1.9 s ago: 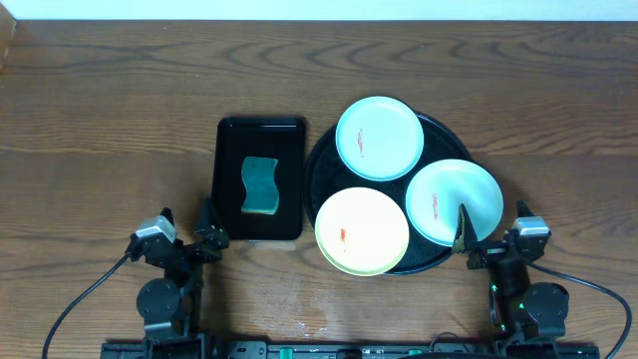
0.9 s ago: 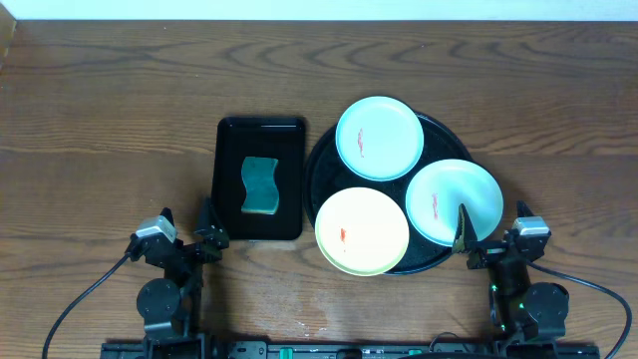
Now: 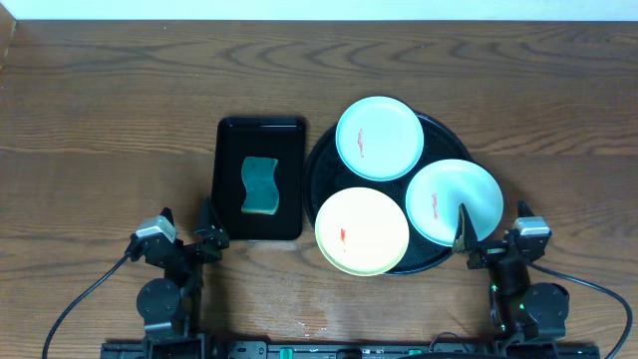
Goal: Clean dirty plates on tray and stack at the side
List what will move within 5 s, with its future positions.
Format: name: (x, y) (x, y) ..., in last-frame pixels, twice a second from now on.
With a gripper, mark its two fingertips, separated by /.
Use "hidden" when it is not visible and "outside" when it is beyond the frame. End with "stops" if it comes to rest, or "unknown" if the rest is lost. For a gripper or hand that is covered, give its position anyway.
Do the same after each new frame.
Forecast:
robot's left gripper: (168, 210)/(206, 199) (187, 197)/(225, 196) (175, 167)/(216, 154) (227, 176)/(265, 169) (245, 182)/(263, 179) (250, 181)/(268, 177) (251, 192)/(279, 190) (254, 193)/(257, 192) (241, 176)/(269, 173) (261, 180)/(272, 179) (252, 184)/(281, 181)
robot's right gripper: (463, 204)/(517, 202) (445, 212)/(494, 199) (439, 165)/(487, 154) (414, 158)/(453, 159) (401, 170)/(436, 169) (390, 177)/(424, 173) (393, 176)/(429, 172) (401, 185)/(433, 182) (397, 212)/(431, 207) (398, 214)/(433, 209) (398, 220)/(434, 216)

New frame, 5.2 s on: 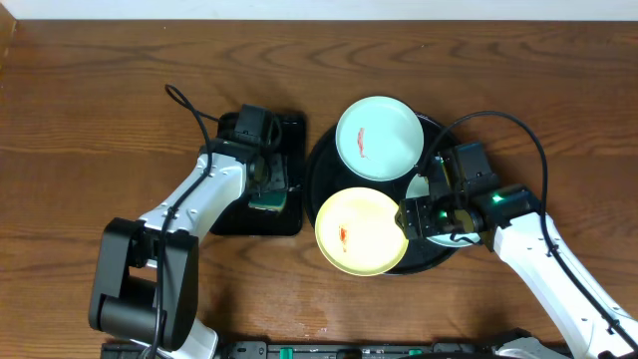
green and yellow sponge: (268, 184) (268, 183) (259, 189) (254, 193) (253, 193) (253, 193) (253, 193) (253, 193) (262, 194) (305, 196) (349, 197)
yellow plate: (362, 231) (362, 231) (362, 231) (354, 231) (355, 230) (356, 230) (351, 226) (348, 220) (350, 220) (361, 216) (372, 212)
pale green plate: (455, 202) (455, 202) (455, 202) (448, 223) (448, 227) (454, 220) (460, 196) (460, 194) (460, 194) (462, 191) (465, 188)
pale green plate: (380, 139) (380, 139) (380, 139) (380, 139) (380, 139) (380, 139) (380, 139) (380, 139) (381, 138) (388, 134) (395, 131)
robot's left gripper: (253, 182)/(280, 179) (268, 182)/(270, 182) (258, 185)/(261, 185) (250, 188)/(253, 188) (250, 188)/(253, 188) (250, 188)/(253, 188) (250, 188)/(253, 188) (250, 189)/(253, 188) (251, 187)/(254, 187) (278, 182)/(280, 181) (352, 197)/(355, 197)
robot's right gripper: (397, 218)/(433, 214) (399, 219)/(432, 215) (395, 230)/(418, 226) (396, 223)/(402, 223) (398, 222)/(409, 221) (394, 252)/(409, 252) (400, 232)/(421, 230) (387, 230)/(406, 228) (395, 215)/(395, 215) (412, 211)/(412, 211) (416, 211)/(416, 211)

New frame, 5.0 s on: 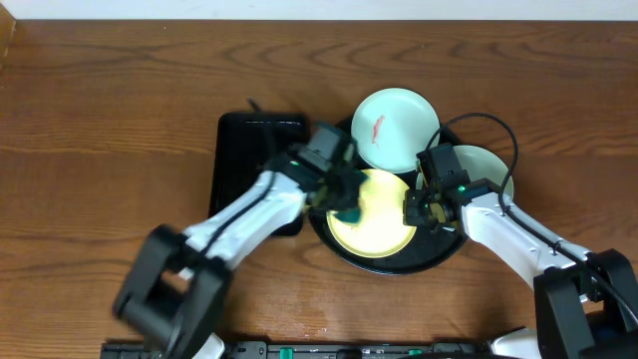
green and yellow sponge: (349, 197) (352, 196) (355, 195) (374, 195) (386, 203) (371, 206) (340, 201) (308, 193) (262, 177) (259, 185) (259, 185)
yellow plate: (372, 212) (372, 209) (373, 206) (378, 203) (380, 205) (375, 205) (369, 205) (368, 208) (370, 208) (370, 208) (375, 182)
pale green plate: (465, 188) (467, 193) (470, 198) (477, 198) (478, 197) (474, 201) stops
pale green plate: (395, 131) (404, 130) (412, 130) stops
round black tray: (391, 191) (394, 190) (397, 188) (404, 185) (406, 186) (402, 187) (398, 187) stops
robot's left gripper: (352, 197)/(355, 197) (362, 206)/(365, 205) (334, 199)/(336, 199) (383, 196)/(385, 195) (397, 205)/(400, 205) (357, 212)/(359, 212) (324, 199)/(327, 199) (294, 176)/(297, 176) (255, 173)/(258, 173) (250, 181)/(283, 174) (239, 168)/(278, 159)
robot's right gripper: (416, 211)/(416, 211) (417, 210)/(417, 210) (415, 211)/(415, 211) (423, 208)/(423, 208) (424, 208)/(424, 208) (419, 210)/(419, 210) (413, 210)/(413, 210) (414, 211)/(414, 211) (415, 211)/(415, 211) (416, 208)/(416, 208) (424, 169)/(424, 169)

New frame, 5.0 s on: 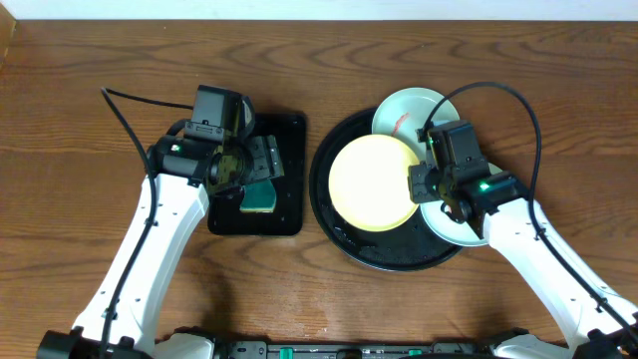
yellow plate: (375, 182) (384, 175) (389, 171) (393, 170) (393, 170) (393, 170) (386, 172) (393, 173) (423, 164) (495, 150) (543, 176)
robot's right gripper: (422, 171)/(422, 171) (434, 156)/(434, 156) (423, 161)/(423, 161) (422, 161)/(422, 161) (423, 161)/(423, 161) (422, 160)/(422, 160) (424, 157)/(424, 157) (424, 160)/(424, 160) (452, 157)/(452, 157) (600, 167)/(600, 167) (625, 221)/(625, 221)

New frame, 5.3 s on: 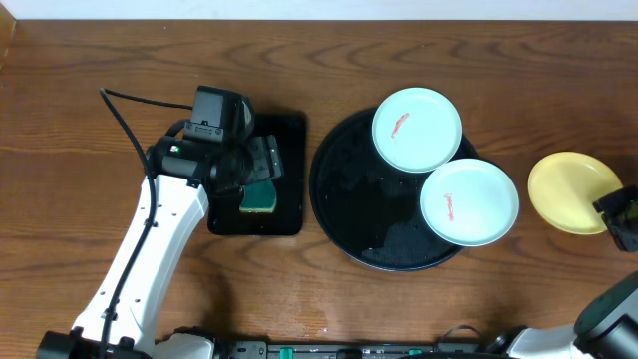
pale green plate: (470, 202) (470, 202) (470, 202) (469, 200) (462, 192) (428, 197) (392, 221) stops
pale green plate: (417, 130) (417, 130) (417, 130) (415, 129) (408, 124) stops
robot's left gripper: (239, 168)/(278, 159) (239, 168)/(278, 159) (239, 168)/(278, 159) (239, 168)/(278, 159) (239, 168)/(278, 159) (239, 168)/(278, 159) (239, 168)/(278, 159) (236, 168)/(276, 159) (245, 203)/(271, 197) (252, 201)/(267, 198) (245, 175)/(264, 172)
robot's right gripper: (607, 207)/(622, 232) (523, 179)/(549, 197) (515, 186)/(536, 196) (515, 198)/(533, 206) (512, 210)/(512, 210) (467, 199)/(467, 199) (430, 209)/(445, 212) (433, 204)/(448, 204) stops

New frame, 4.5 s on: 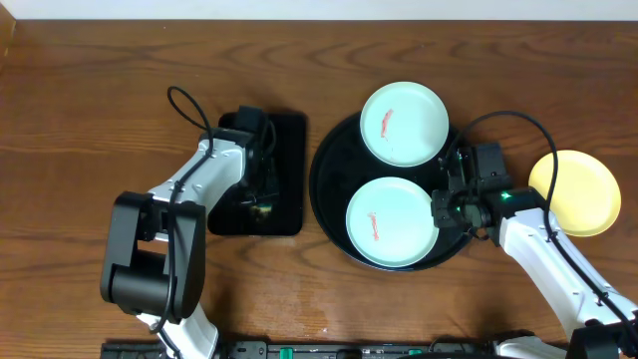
green and yellow sponge: (260, 187) (260, 186) (262, 188) (261, 194) (273, 197) (320, 199) (370, 204) (381, 217) (361, 214) (384, 216) (401, 219)
pale green plate: (405, 124) (405, 124) (405, 124) (405, 124) (405, 124) (405, 124) (405, 124) (408, 124) (414, 125) (422, 122) (429, 121)
round black tray: (395, 187) (395, 187) (395, 187) (395, 187) (395, 187) (395, 187) (395, 187) (395, 187) (396, 186) (401, 183) (406, 181)
robot's left gripper: (252, 201)/(267, 198) (245, 175)/(264, 172) (251, 184)/(261, 182) (253, 195)/(267, 193) (258, 202)/(261, 201) (291, 184)/(293, 183) (370, 203)/(373, 203) (382, 223)/(384, 223) (344, 211)/(347, 211) (382, 207)/(385, 207) (394, 219)/(397, 219)
robot's right gripper: (434, 206)/(448, 206) (434, 208)/(448, 207) (434, 209)/(449, 208) (434, 209)/(449, 208) (436, 206)/(448, 205) (435, 215)/(438, 215) (434, 214)/(434, 214) (432, 215)/(432, 215) (425, 217)/(425, 217) (435, 212)/(435, 212) (434, 214)/(434, 214)

